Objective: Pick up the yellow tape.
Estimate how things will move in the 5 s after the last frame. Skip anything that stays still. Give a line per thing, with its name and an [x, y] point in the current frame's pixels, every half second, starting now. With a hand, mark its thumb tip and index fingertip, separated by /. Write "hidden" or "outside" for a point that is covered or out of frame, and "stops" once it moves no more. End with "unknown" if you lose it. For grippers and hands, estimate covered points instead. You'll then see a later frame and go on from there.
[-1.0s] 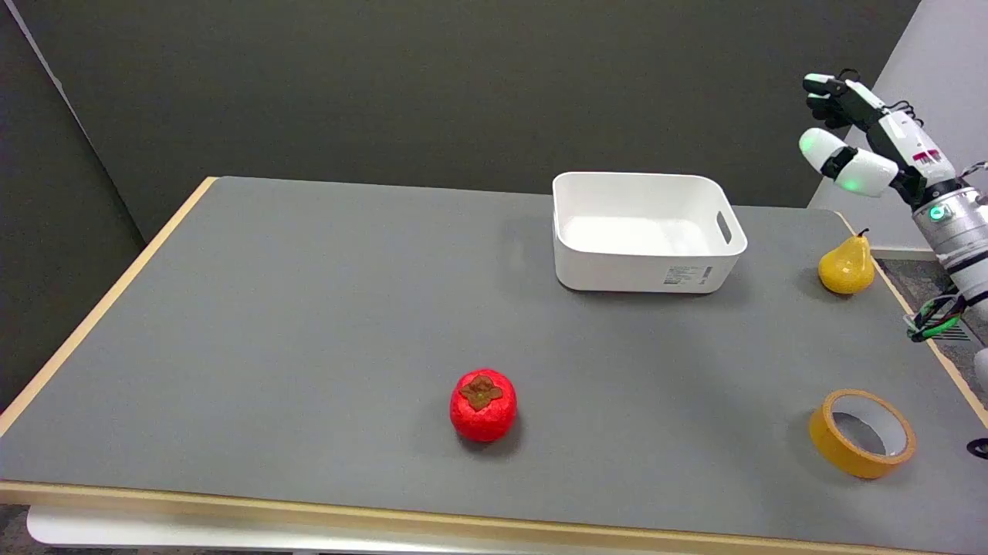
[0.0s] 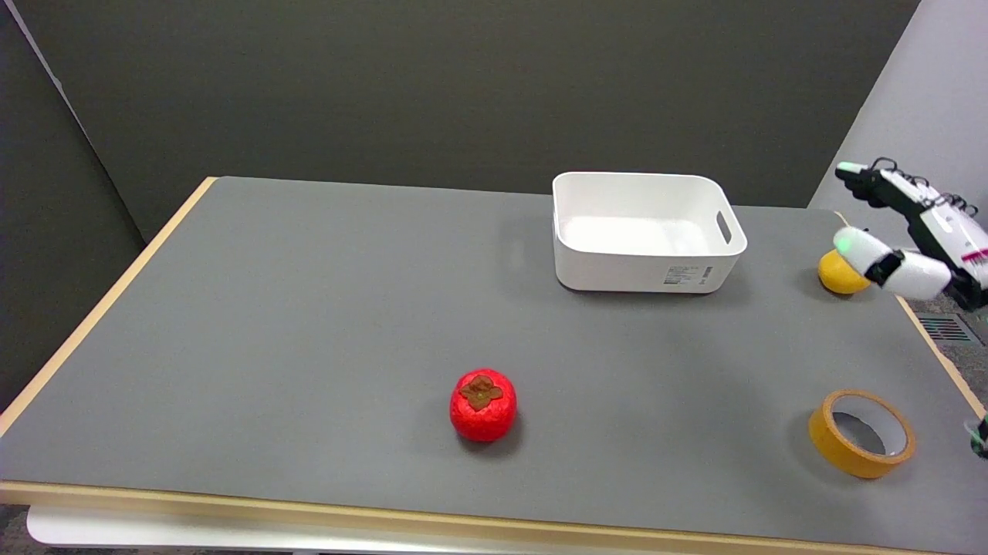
yellow tape roll: [861, 433] [861, 433] [861, 433] [861, 433] [861, 433] [861, 433] [861, 433] [861, 433] [861, 433] [858, 433] [837, 441]
white and black robot hand: [838, 237]/[838, 166] [858, 322]/[852, 235] [878, 407]/[866, 304] [900, 459]/[883, 342] [880, 478]/[883, 344] [860, 464]/[866, 339] [851, 461]/[861, 345] [846, 464]/[858, 355] [840, 470]/[849, 364] [834, 467]/[832, 378] [804, 486]/[823, 393]

